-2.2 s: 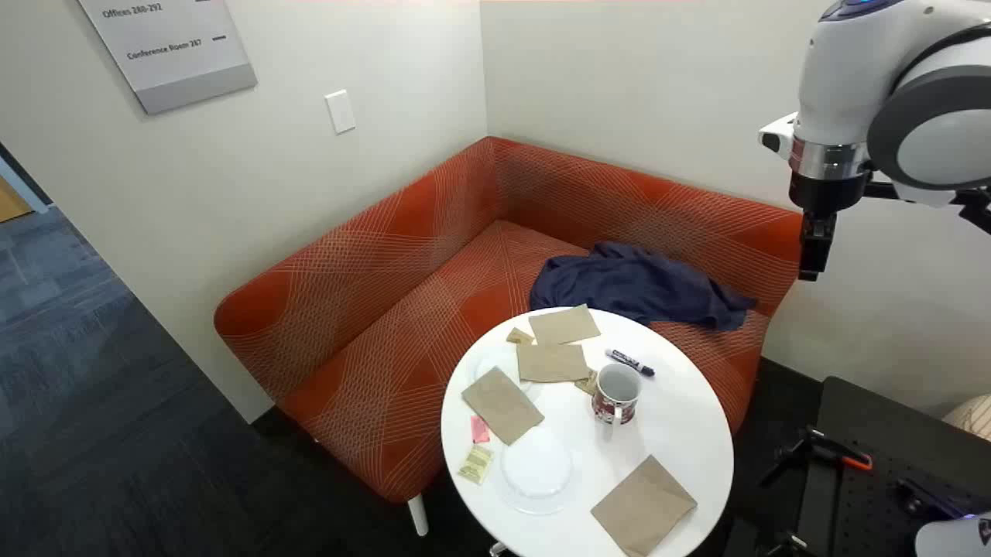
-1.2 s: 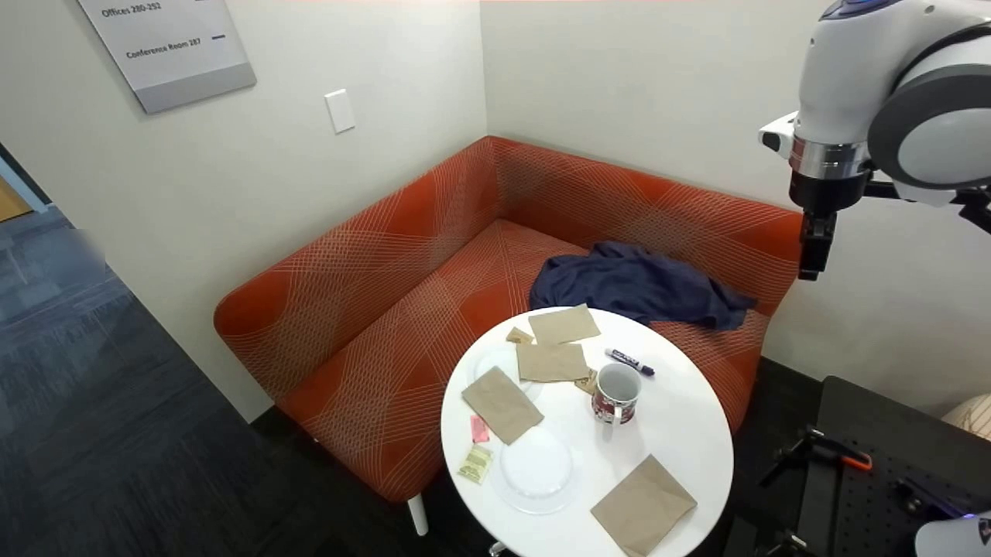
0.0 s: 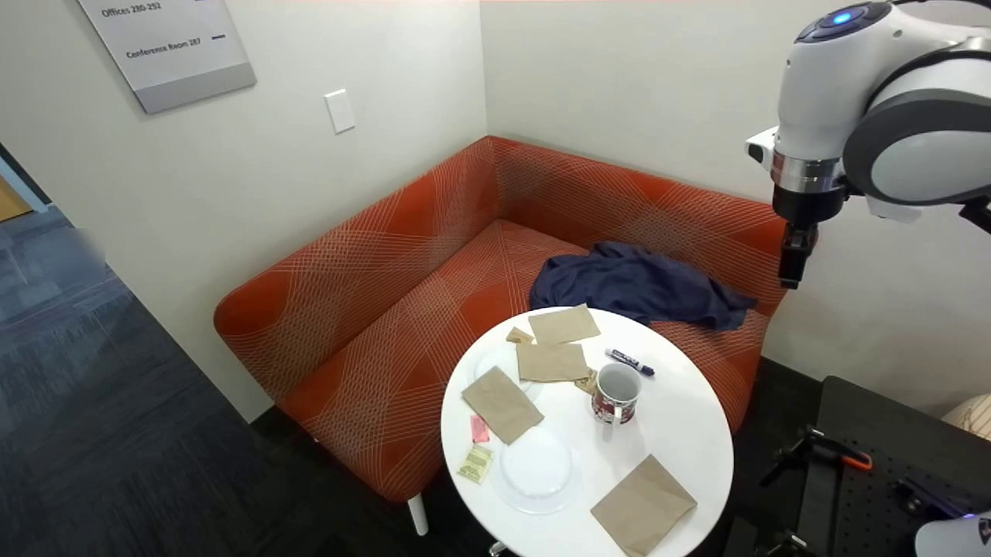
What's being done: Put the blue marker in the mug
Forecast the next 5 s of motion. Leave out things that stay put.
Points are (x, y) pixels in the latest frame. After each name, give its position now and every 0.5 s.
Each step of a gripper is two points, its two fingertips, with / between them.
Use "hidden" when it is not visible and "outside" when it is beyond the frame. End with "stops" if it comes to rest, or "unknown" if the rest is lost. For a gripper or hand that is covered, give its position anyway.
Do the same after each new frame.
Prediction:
gripper: (796, 244)/(787, 284) (754, 266)/(738, 303) (728, 280)/(711, 314) (706, 290)/(689, 321) (695, 301)/(677, 331) (694, 302)/(676, 332) (680, 315)/(663, 344) (668, 320)/(650, 347) (650, 321)/(635, 347) (632, 330)/(619, 356) (633, 336)/(621, 362)

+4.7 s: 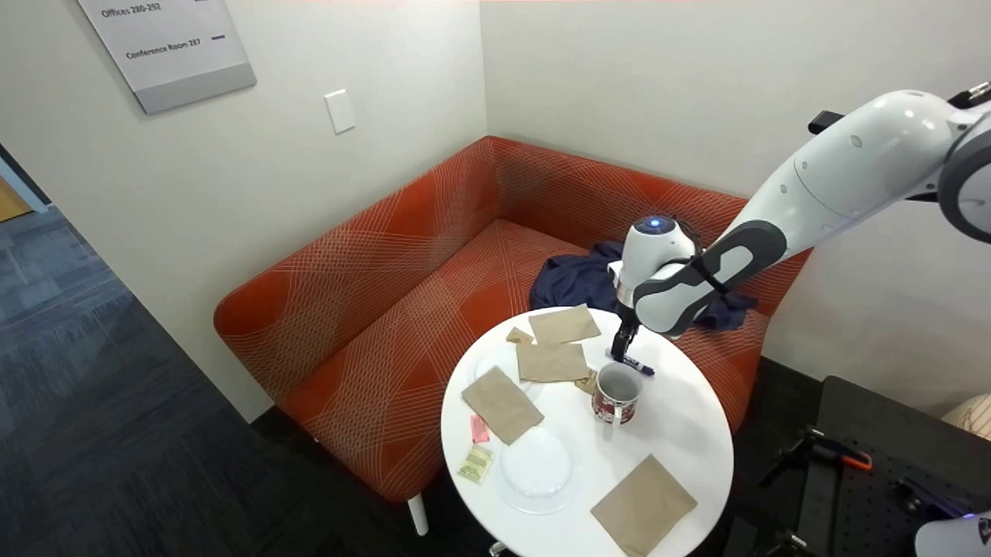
blue marker: (630, 362) (630, 362) (630, 362) (631, 361) (632, 350) (632, 324) (640, 313) (648, 301) (638, 300) (619, 310) (616, 308)
gripper: (632, 333)/(619, 358) (633, 337)/(621, 363) (631, 342)/(619, 366) (627, 353)/(622, 363) (625, 345)/(622, 351) (626, 320)/(623, 325) (636, 301)/(633, 307) (644, 293)/(641, 299) (642, 296)/(639, 302) (609, 310)/(608, 315) (607, 304)/(608, 309)

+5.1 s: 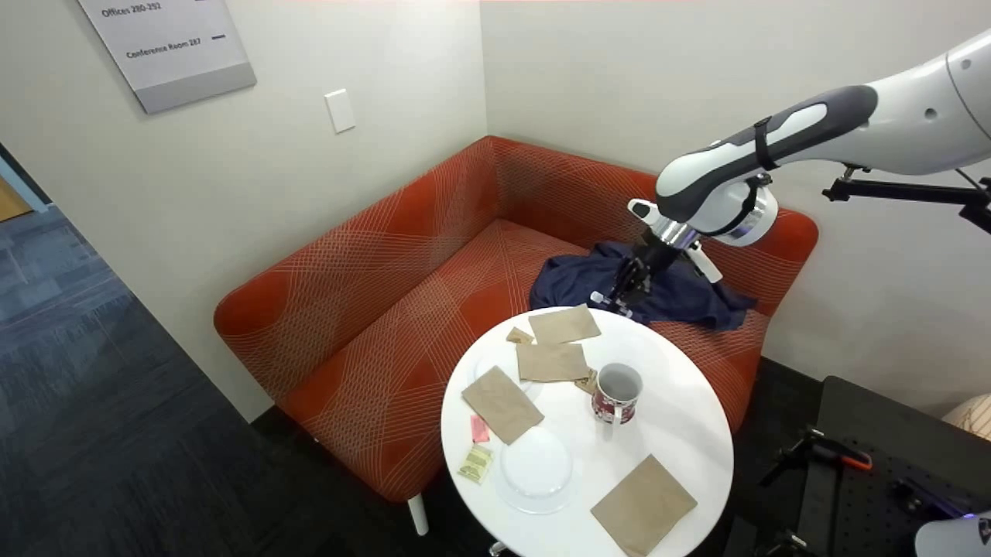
blue marker: (616, 306) (631, 311) (642, 312) (661, 310) (678, 308) (677, 310) (674, 309) (666, 317) (653, 335) (641, 353) (632, 362)
gripper: (609, 305)/(611, 310) (625, 312)/(630, 317) (634, 313)/(640, 318) (645, 313)/(653, 318) (672, 310)/(681, 315) (671, 312)/(680, 317) (673, 312)/(683, 318) (661, 311)/(671, 317) (653, 331)/(663, 336) (634, 354)/(644, 360) (625, 362)/(634, 368)

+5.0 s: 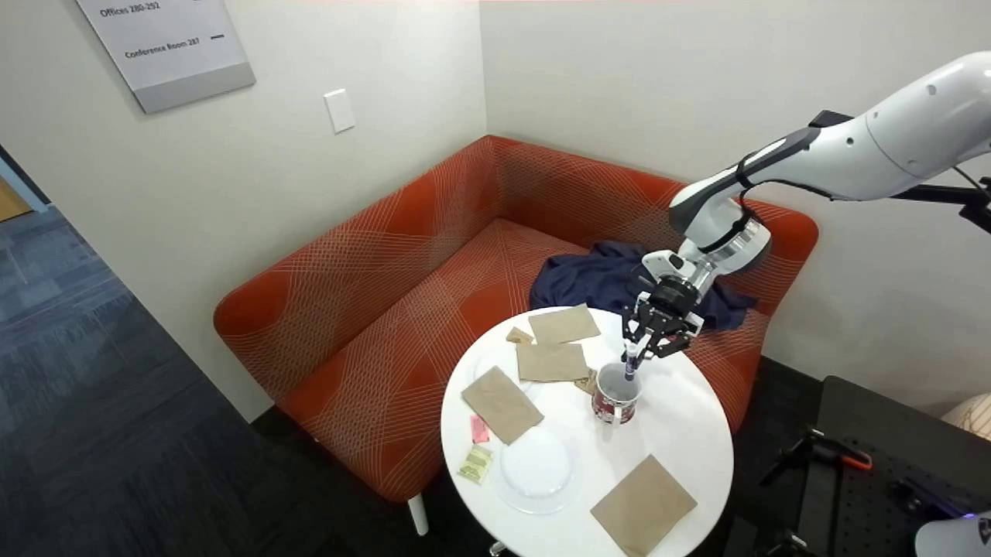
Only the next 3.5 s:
blue marker: (632, 362) (619, 368) (605, 378) (613, 395) stops
gripper: (625, 362)/(634, 368) (612, 367)/(620, 373) (598, 374)/(607, 380) (593, 364)/(623, 383) (602, 331)/(643, 354) (630, 299)/(679, 320) (664, 277)/(720, 298) (685, 277)/(746, 296)

